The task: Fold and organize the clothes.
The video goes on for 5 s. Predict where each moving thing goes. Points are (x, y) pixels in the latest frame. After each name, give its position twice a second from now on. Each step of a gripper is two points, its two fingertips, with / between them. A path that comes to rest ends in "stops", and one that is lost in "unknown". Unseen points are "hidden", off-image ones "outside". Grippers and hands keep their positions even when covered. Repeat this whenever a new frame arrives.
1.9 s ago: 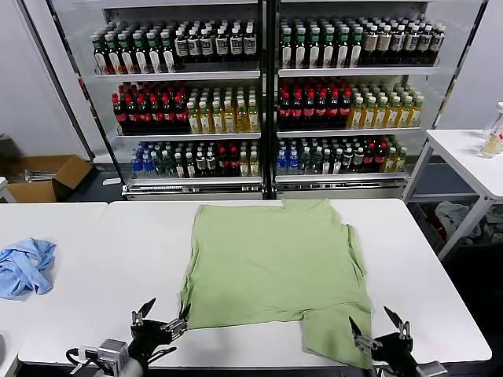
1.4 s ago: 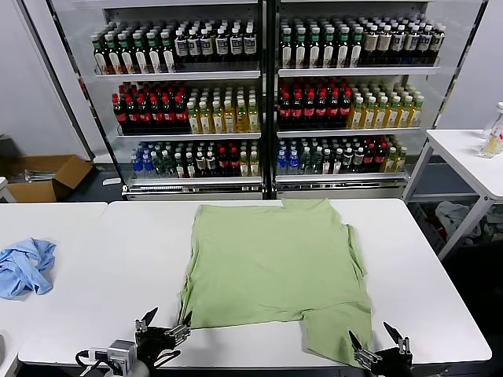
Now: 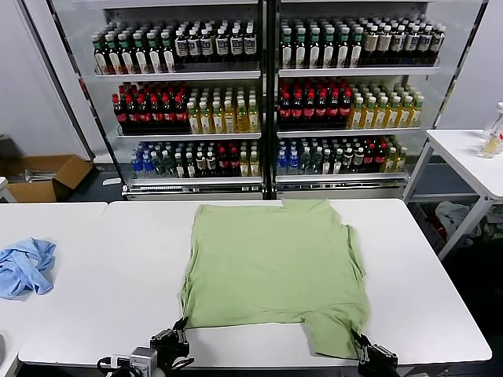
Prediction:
light green polo shirt: (277, 271) (271, 274) (263, 280) (261, 275) (262, 262) (262, 260) (262, 260) (262, 260) (262, 260) (258, 267) (255, 278)
robot's left gripper: (184, 317)/(186, 317) (171, 315)/(173, 315) (154, 325)/(156, 325) (167, 287)/(168, 287) (173, 268)/(175, 268) (167, 270)/(174, 271) (152, 277)/(177, 276) (156, 293)/(183, 294) (166, 294)/(177, 295) (165, 303)/(166, 303) (154, 329)/(156, 329)
robot's right gripper: (352, 326)/(350, 326) (349, 331)/(347, 331) (346, 321)/(344, 321) (343, 279)/(341, 280) (336, 266)/(334, 267) (340, 268)/(329, 270) (360, 281)/(331, 285) (355, 295)/(332, 298) (344, 299)/(339, 300) (344, 302)/(342, 303) (343, 318)/(340, 319)

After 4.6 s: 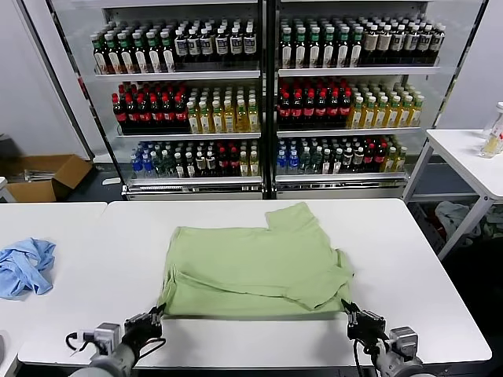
light green polo shirt: (258, 269) (254, 280) (251, 289) (251, 289) (251, 289) (251, 289) (251, 289) (251, 289) (250, 288) (249, 289) (248, 294)
robot's left gripper: (162, 308)/(163, 308) (151, 331)/(155, 331) (133, 302)/(158, 305) (141, 257)/(171, 260) (149, 242)/(175, 244) (149, 245)/(174, 247) (150, 244)/(174, 246) (162, 247)/(173, 248) (168, 246)/(170, 246) (161, 240)/(163, 240) (159, 255)/(161, 255)
robot's right gripper: (343, 306)/(341, 306) (346, 315)/(340, 317) (361, 276)/(335, 281) (337, 225)/(309, 228) (322, 209)/(297, 211) (310, 210)/(287, 212) (309, 214)/(286, 215) (301, 215)/(293, 216) (298, 209)/(297, 209) (309, 212)/(307, 213) (324, 235)/(321, 236)

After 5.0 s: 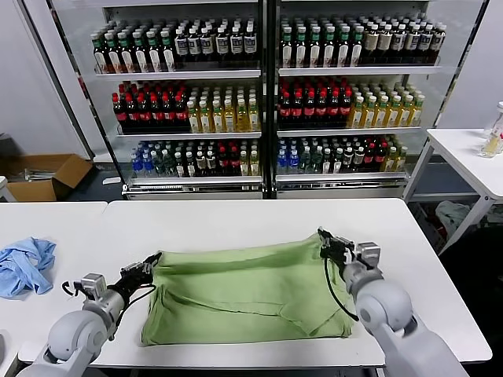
light green polo shirt: (248, 294) (247, 302) (246, 303) (246, 304) (246, 304) (246, 304) (246, 304) (244, 304) (210, 301) (177, 297) (201, 296)
robot's left gripper: (159, 255)/(161, 255) (160, 269)/(162, 269) (160, 277)/(162, 277) (153, 281)/(162, 282) (138, 281)/(166, 282) (140, 291)/(171, 287) (147, 297)/(169, 294) (160, 296)/(164, 296) (133, 280)/(135, 280) (90, 263)/(92, 263) (172, 269)/(174, 269)
robot's right gripper: (324, 235)/(321, 236) (332, 260)/(330, 260) (333, 279)/(331, 280) (335, 283)/(329, 285) (349, 277)/(323, 283) (346, 275)/(313, 284) (346, 277)/(313, 285) (346, 276)/(313, 285) (351, 266)/(318, 275) (356, 263)/(323, 271) (362, 264)/(328, 273)

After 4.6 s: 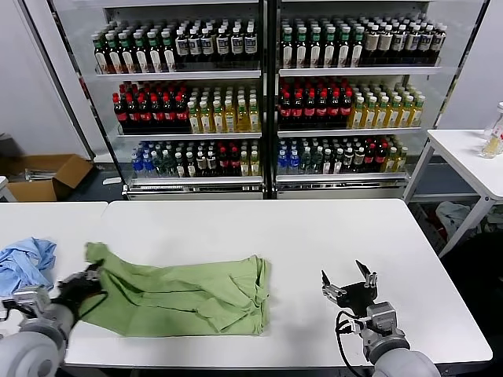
light green polo shirt: (173, 297) (207, 296) (217, 295) (220, 296) (220, 298) (220, 298) (220, 297) (219, 297) (131, 287) (119, 281) (173, 283)
robot's left gripper: (102, 262)/(104, 262) (185, 270)/(187, 270) (222, 267)/(224, 266) (243, 264)/(248, 262) (219, 256)/(240, 253) (167, 281)/(196, 279) (164, 291)/(185, 291) (176, 291)/(180, 291) (104, 267)/(106, 266) (109, 243)/(111, 242) (226, 268)/(228, 268)
robot's right gripper: (357, 263)/(324, 271) (363, 265)/(329, 273) (368, 266)/(334, 274) (366, 267)/(333, 275) (358, 262)/(324, 271) (356, 258)/(323, 267) (356, 256)/(323, 265) (358, 255)/(324, 263) (360, 251)/(327, 259) (365, 253)/(331, 261) (369, 257)/(334, 264)

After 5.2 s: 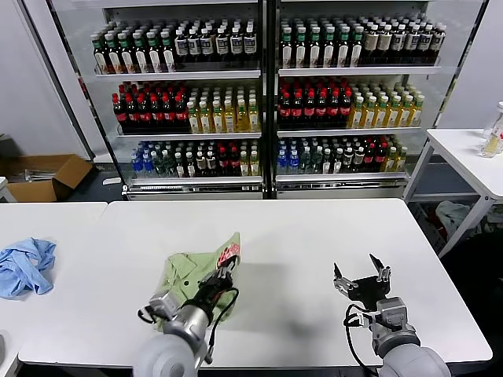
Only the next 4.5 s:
light green polo shirt: (199, 284) (220, 285) (220, 285) (220, 285) (219, 285) (230, 281) (271, 284) stops
robot's left gripper: (234, 258)/(236, 257) (232, 243)/(247, 239) (166, 241)/(197, 239) (139, 251)/(173, 251) (134, 257)/(168, 257) (136, 256)/(170, 257) (147, 246)/(183, 253) (145, 233)/(180, 245) (147, 237)/(181, 247) (143, 236)/(177, 243)
robot's right gripper: (370, 256)/(336, 264) (365, 253)/(331, 261) (317, 259)/(286, 266) (283, 265)/(256, 271) (265, 269)/(254, 271) (272, 263)/(270, 263) (316, 267)/(313, 268) (351, 256)/(332, 261) (377, 222)/(345, 229) (385, 214)/(353, 220)

